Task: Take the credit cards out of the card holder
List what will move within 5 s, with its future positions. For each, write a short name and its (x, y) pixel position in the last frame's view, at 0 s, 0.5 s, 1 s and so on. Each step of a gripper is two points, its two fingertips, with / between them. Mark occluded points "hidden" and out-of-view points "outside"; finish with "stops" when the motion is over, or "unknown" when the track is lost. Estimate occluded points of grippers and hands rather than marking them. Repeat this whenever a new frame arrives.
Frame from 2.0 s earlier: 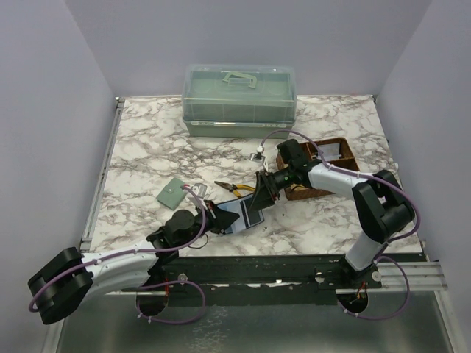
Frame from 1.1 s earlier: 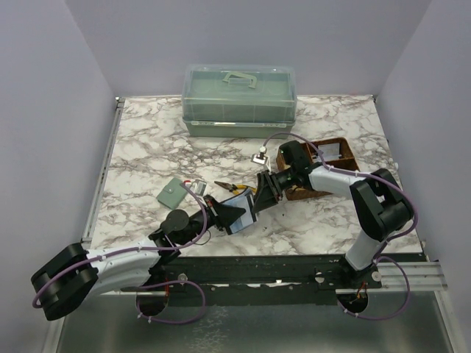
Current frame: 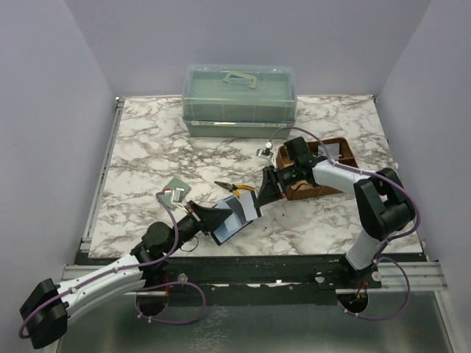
black card holder with blue sleeves: (233, 219) (233, 221) (235, 222) (236, 222) (238, 222) (237, 223) (238, 225) (243, 227) (257, 229) (257, 231) (253, 228)
grey credit card: (250, 205) (263, 192) (291, 171) (320, 144) (328, 152) stops
black credit card: (238, 210) (241, 213) (242, 214) (244, 214) (245, 214) (245, 216) (247, 218) (253, 222) (267, 226) (267, 229) (263, 228)
robot's left gripper: (232, 210)/(232, 210) (232, 214)/(232, 214) (232, 216)/(232, 216) (235, 215)/(235, 215) (236, 216)/(236, 216) (236, 216)/(236, 216) (237, 217)/(237, 217) (245, 219)/(245, 219) (258, 223)/(258, 223) (259, 225)/(259, 225) (253, 224)/(253, 224)
robot's right gripper: (254, 205)/(254, 205) (267, 192)/(267, 192) (294, 173)/(294, 173) (324, 144)/(324, 144) (341, 141)/(341, 141) (340, 146)/(340, 145) (340, 147)/(341, 140) (313, 146)/(320, 132) (286, 190)/(285, 179) (282, 196)/(281, 182) (277, 212)/(272, 193)

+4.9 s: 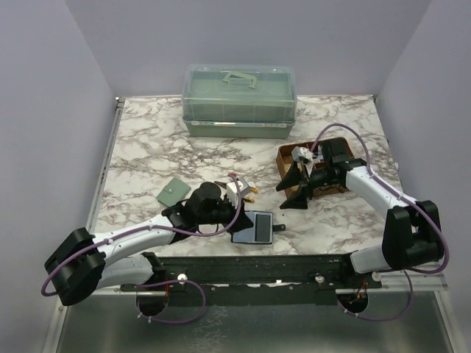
black card holder with blue sleeves: (252, 227) (254, 229) (253, 225) (252, 220) (253, 217) (253, 214) stops
black credit card: (263, 228) (265, 229) (265, 226) (263, 220) (262, 217) (261, 215) stops
robot's left gripper: (254, 224)/(254, 224) (256, 226)/(256, 226) (256, 223)/(256, 223) (254, 218)/(254, 218) (252, 213)/(252, 213) (248, 213)/(248, 213) (219, 208)/(233, 213) (232, 211)/(244, 211) (249, 213)/(255, 214) stops
robot's right gripper: (280, 206)/(276, 189) (271, 222)/(265, 205) (267, 227)/(261, 213) (264, 223)/(256, 213) (262, 220)/(257, 215) (258, 215)/(258, 215) stops

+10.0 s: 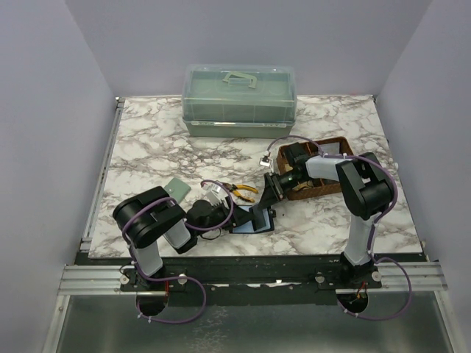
black card holder with blue sleeves: (252, 219) (252, 220) (252, 221) (253, 221) (253, 221) (253, 223) (251, 229) stops
black credit card: (258, 218) (258, 217) (257, 218) (257, 218) (251, 221) (242, 221) (235, 220) (245, 217) (253, 207) (268, 194) (315, 162)
robot's left gripper: (248, 216)/(254, 215) (246, 216)/(253, 214) (245, 215)/(250, 213) (250, 210)/(253, 209) (247, 212)/(247, 212) (234, 211)/(234, 211) (228, 214)/(228, 214) (242, 207)/(242, 207) (249, 197)/(249, 197) (241, 189)/(250, 194) (223, 180)/(242, 185)
robot's right gripper: (259, 208)/(261, 208) (259, 208)/(259, 208) (259, 207)/(259, 207) (260, 208)/(260, 208) (260, 209)/(260, 209) (260, 211)/(260, 211) (259, 213)/(262, 207) (263, 213)/(258, 201) (258, 208)/(255, 204) (260, 198)/(260, 198) (319, 156)/(319, 156)

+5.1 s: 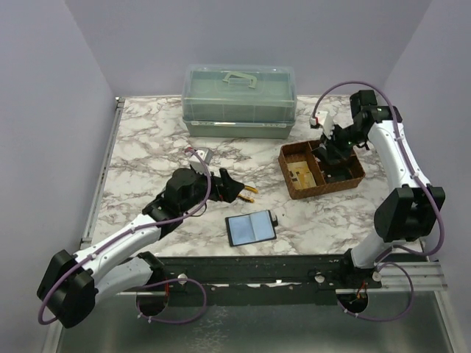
black card holder with blue sleeves: (251, 229) (251, 229) (251, 229) (251, 229) (251, 229) (251, 229) (250, 229) (245, 231) (238, 232) (238, 230) (241, 223)
black credit card: (325, 155) (335, 168) (337, 174) (337, 174) hidden hidden hidden hidden hidden hidden hidden
robot's left gripper: (223, 179)/(243, 184) (227, 179)/(246, 185) (231, 185)/(249, 190) (249, 211)/(264, 213) (253, 220)/(269, 219) (252, 219)/(268, 217) (250, 220)/(252, 220) (237, 223)/(237, 223) (234, 223)/(234, 223) (236, 224)/(238, 224) (225, 214)/(239, 209)
robot's right gripper: (327, 158)/(327, 158) (347, 170)/(347, 169) (346, 153)/(349, 144) (287, 202)/(286, 197) (271, 209)/(275, 205) (271, 207)/(276, 204) (271, 207)/(276, 204) (262, 218)/(265, 214) (255, 230)/(257, 228) (250, 229)/(250, 229) (254, 219)/(255, 215)

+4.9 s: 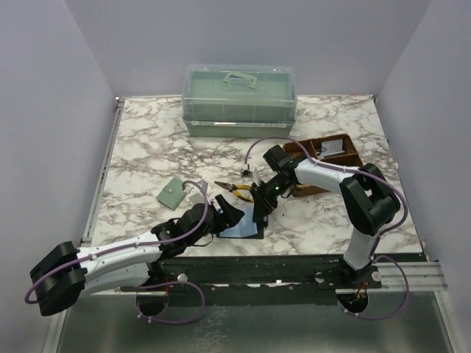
black card holder with blue sleeves: (241, 223) (241, 224) (241, 224) (255, 221) stops
robot's left gripper: (228, 217)/(243, 213) (213, 223)/(229, 217) (215, 226)/(226, 222) (231, 222)/(235, 220) (222, 197)/(240, 192) (210, 154)/(231, 152) (201, 152)/(222, 149) (197, 156)/(218, 154) (194, 160)/(215, 158) (192, 165)/(213, 162) (190, 167)/(212, 165)
robot's right gripper: (253, 221)/(254, 218) (265, 219)/(265, 209) (270, 223)/(270, 214) (270, 214)/(272, 206) (291, 165)/(300, 146) (315, 140)/(334, 130) (317, 139)/(337, 129) (320, 136)/(339, 128) stops

